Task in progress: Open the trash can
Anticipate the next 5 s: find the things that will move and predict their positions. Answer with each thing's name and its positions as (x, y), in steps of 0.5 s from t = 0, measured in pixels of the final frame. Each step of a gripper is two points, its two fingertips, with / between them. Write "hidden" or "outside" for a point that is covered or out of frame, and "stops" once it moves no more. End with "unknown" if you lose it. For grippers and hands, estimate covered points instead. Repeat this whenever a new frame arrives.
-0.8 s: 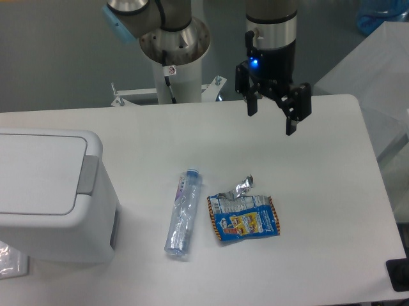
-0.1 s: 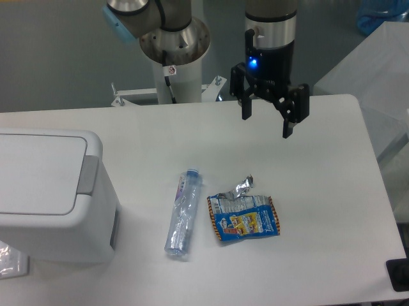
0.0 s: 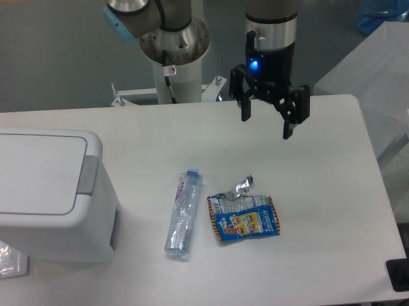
gripper: (282, 151)/(243, 134) (276, 159)/(230, 146) (215, 184)/(165, 178) (156, 196)/(105, 190) (139, 206)/(87, 203) stops

